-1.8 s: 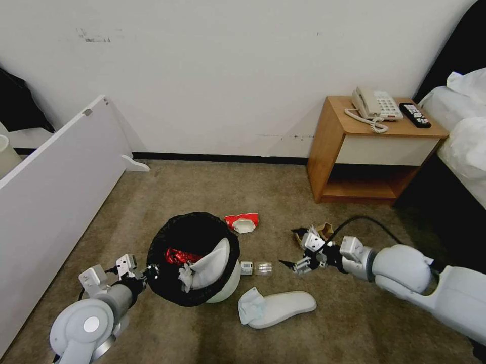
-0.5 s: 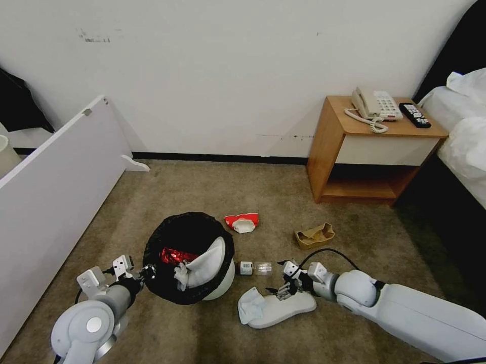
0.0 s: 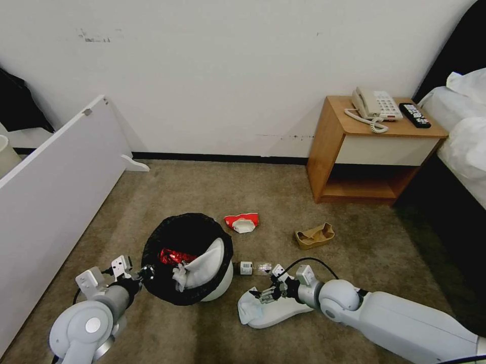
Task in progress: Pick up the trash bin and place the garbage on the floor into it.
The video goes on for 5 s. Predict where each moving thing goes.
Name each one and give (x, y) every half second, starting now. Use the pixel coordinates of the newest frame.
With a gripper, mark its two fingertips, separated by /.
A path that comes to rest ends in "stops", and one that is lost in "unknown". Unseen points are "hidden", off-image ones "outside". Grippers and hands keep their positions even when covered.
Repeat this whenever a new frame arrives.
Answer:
robot's right gripper: (268, 271)/(251, 291) (259, 276)/(242, 294) (260, 280)/(241, 298) (262, 289)/(240, 301) (264, 295)/(241, 304) (269, 301)/(246, 309) (268, 302)/(245, 307) (271, 308)/(248, 311) (268, 306)/(245, 309) stops

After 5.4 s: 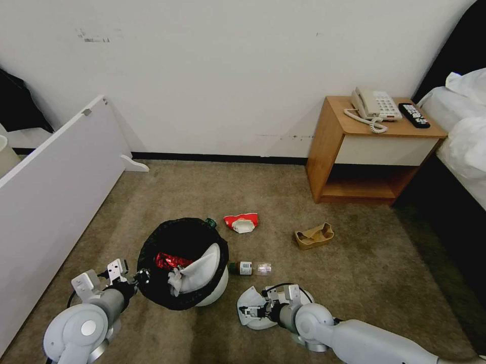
trash bin with black liner: (183, 264) (184, 263) (185, 263) (185, 264) (187, 264) (187, 263) (187, 264) (187, 265) (204, 262) (226, 257) (232, 257)
light blue face mask: (251, 306) (248, 306) (243, 307) (241, 307) (246, 300) (257, 283) (267, 252) (277, 217) (273, 194) (266, 174) (259, 189)
robot's left gripper: (151, 269)/(151, 268) (152, 268)/(152, 268) (152, 267)/(152, 267) (153, 268)/(153, 268) (154, 268)/(155, 268) (154, 265)/(154, 265) (151, 263)/(152, 263) (150, 263)/(151, 263) (167, 261)/(168, 261) (191, 250)/(191, 250) (199, 244)/(199, 244)
robot's right gripper: (264, 304)/(241, 308) (260, 302)/(241, 306) (253, 303)/(245, 305) (250, 302)/(250, 302) (255, 295)/(255, 295) (262, 279)/(262, 279) (276, 254)/(276, 254) (287, 217)/(287, 217) (286, 175)/(286, 175) (280, 169)/(280, 169) (269, 191)/(269, 191)

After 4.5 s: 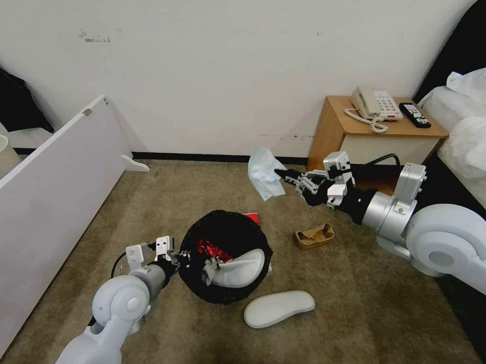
trash bin with black liner: (226, 257) (232, 257) (239, 258) (245, 258) (246, 255) (245, 257) (244, 259) (241, 261) (230, 262) (219, 262) (212, 259)
light blue face mask: (266, 174) (259, 189) (252, 205) (245, 221) (239, 229) (246, 234) (252, 239) (250, 242) (238, 244) (227, 245) (221, 242)
robot's left gripper: (191, 250)/(191, 250) (199, 244)/(199, 244) (203, 244)/(203, 244) (210, 247)/(210, 247) (211, 246)/(212, 246) (210, 246)/(211, 246) (209, 252)/(209, 251) (207, 255)/(208, 254) (198, 259)/(199, 258) (187, 257)/(188, 257) (176, 253)/(177, 253)
robot's right gripper: (280, 169)/(280, 169) (269, 191)/(269, 191) (262, 208)/(262, 208) (256, 217)/(256, 217) (250, 225)/(250, 225) (255, 229)/(253, 231) (258, 226)/(254, 231) (264, 215)/(249, 233) (286, 191)/(264, 218) (304, 188)/(280, 214) (326, 238)/(307, 264)

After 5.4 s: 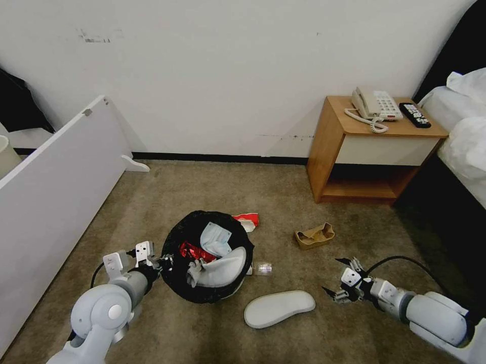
robot's right gripper: (337, 257)/(322, 285) (341, 265)/(330, 293) (321, 270)/(309, 298) (326, 280)/(317, 310) (326, 280)/(320, 310) (325, 283)/(320, 314) (322, 283)/(317, 314) (314, 282)/(309, 312) (303, 281)/(299, 310) (286, 278)/(282, 307) (285, 280)/(281, 309)

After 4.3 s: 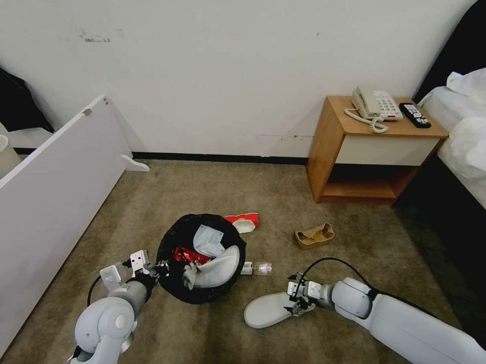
robot's right gripper: (292, 278)/(287, 307) (284, 279)/(280, 309) (284, 282)/(280, 312) (304, 291)/(301, 322) (306, 289)/(304, 320) (301, 290)/(299, 320) (298, 290)/(296, 319) (298, 288)/(296, 317) (309, 281)/(306, 310) (310, 272)/(307, 300) (302, 268)/(299, 295)

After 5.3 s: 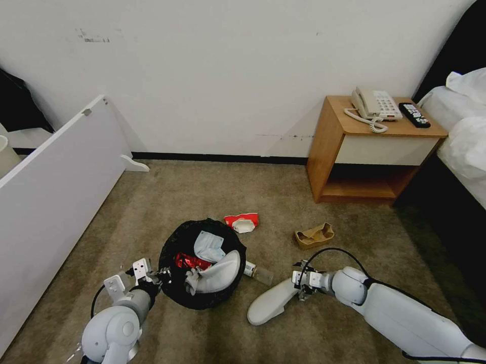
trash bin with black liner: (202, 264) (201, 262) (202, 262) (202, 262) (197, 260) (192, 257) (196, 255) (199, 252) (204, 248) (210, 245) (213, 242)
light blue face mask: (210, 247) (209, 245) (209, 244) (210, 244) (205, 243) (201, 240) (204, 238) (205, 235) (210, 231) (216, 228) (218, 226)
white slipper: (273, 302) (268, 301) (263, 296) (258, 286) (267, 266) (282, 241) (271, 217) (261, 208) (254, 214) (250, 218) (249, 220)
clear plastic bottle: (254, 271) (253, 271) (251, 268) (250, 261) stops
robot's left gripper: (170, 266)/(170, 266) (169, 264)/(169, 264) (170, 262)/(170, 262) (171, 263)/(171, 262) (166, 261)/(166, 260) (159, 257)/(159, 257) (161, 254)/(162, 254) (164, 246)/(165, 246) (168, 241)/(168, 241) (174, 240)/(174, 240) (176, 238)/(177, 237)
robot's right gripper: (296, 265)/(293, 292) (284, 262)/(282, 289) (280, 269)/(279, 283) (276, 273)/(276, 273) (288, 259)/(287, 259) (306, 236)/(306, 237) (301, 209)/(300, 209) (293, 198)/(293, 198) (286, 208)/(285, 208) (283, 212)/(283, 213) (284, 213)/(283, 214)

